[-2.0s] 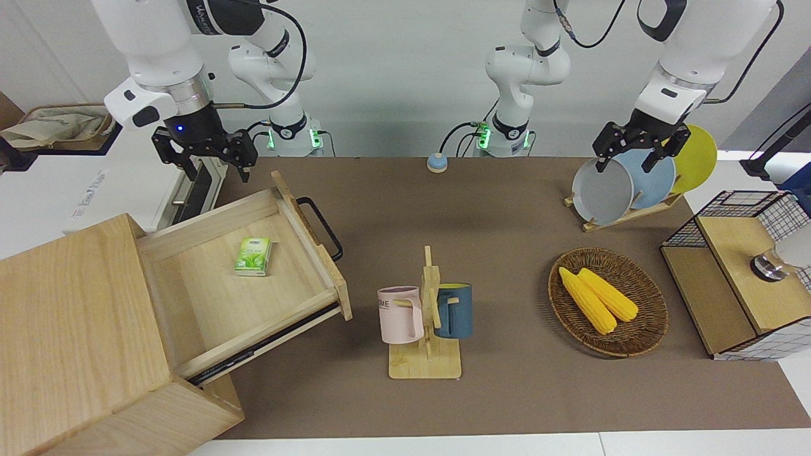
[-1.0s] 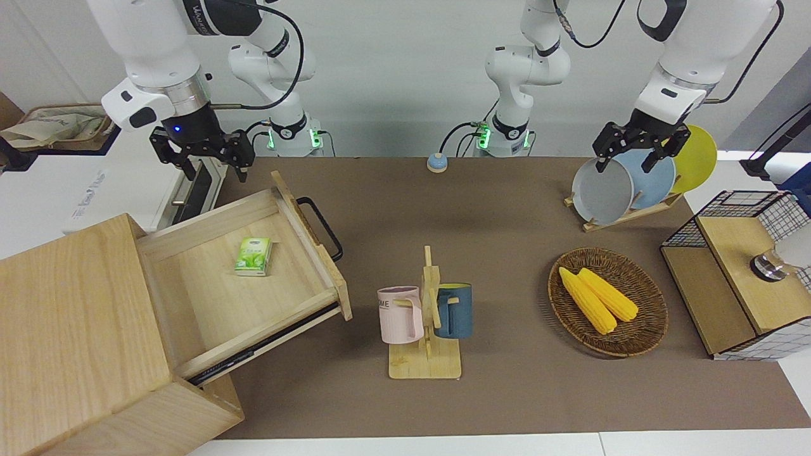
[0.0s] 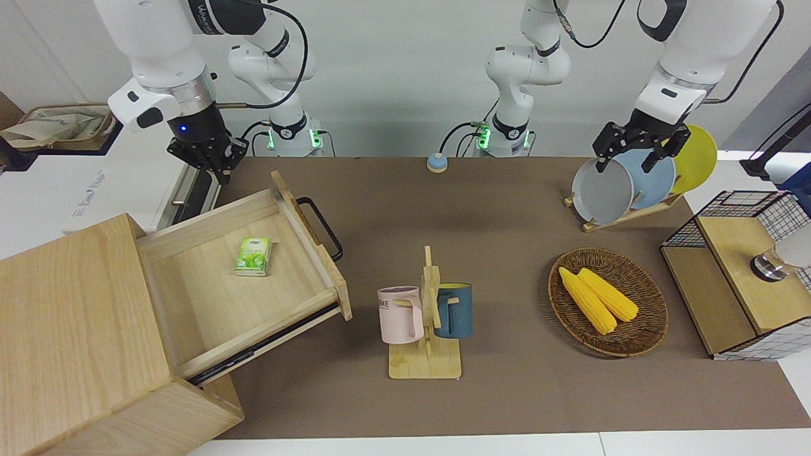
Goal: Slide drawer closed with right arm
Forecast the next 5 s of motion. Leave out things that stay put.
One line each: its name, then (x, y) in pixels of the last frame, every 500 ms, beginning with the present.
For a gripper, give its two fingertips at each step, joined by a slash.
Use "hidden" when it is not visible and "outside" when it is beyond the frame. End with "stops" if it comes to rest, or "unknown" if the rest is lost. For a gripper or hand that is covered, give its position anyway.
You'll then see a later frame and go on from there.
wooden drawer with black handle: (241, 275) (241, 275) (241, 275) (241, 275) (241, 275) (241, 275) (238, 277) (235, 278) (221, 284) (201, 293) (181, 301)
small green box: (253, 256) (253, 256) (253, 256) (253, 256) (253, 256) (253, 256) (251, 258) (248, 259) (233, 266) (212, 275) (191, 284)
robot's right gripper: (225, 180)/(226, 181) (264, 172)/(264, 172) (315, 165)/(316, 165) (347, 184)/(347, 184) (360, 207)/(360, 207) (364, 222)/(364, 222) (356, 235)/(356, 235) (341, 250)/(341, 250) (331, 262)/(331, 262) (315, 272)/(315, 272) (291, 279)/(291, 279)

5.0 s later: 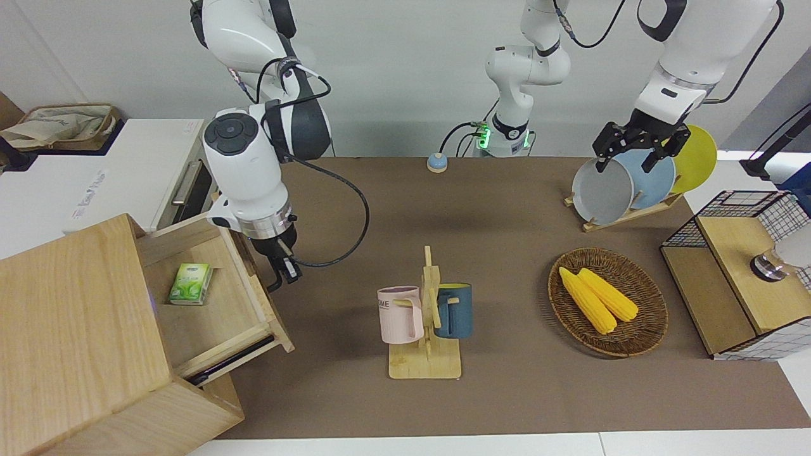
wooden drawer with black handle: (181, 301) (150, 315) (127, 326) (109, 334) (102, 337) stops
small green box: (191, 284) (160, 298) hidden hidden hidden hidden hidden hidden hidden hidden hidden
robot's right gripper: (291, 279)/(291, 279) (258, 285)/(258, 285) (234, 288)/(234, 289) (216, 290)/(216, 290) (211, 290)/(211, 290) (212, 290)/(212, 290) (212, 290)/(212, 290) (242, 289)/(242, 289) (252, 268)/(252, 268) (241, 220)/(241, 220) (227, 188)/(228, 188)

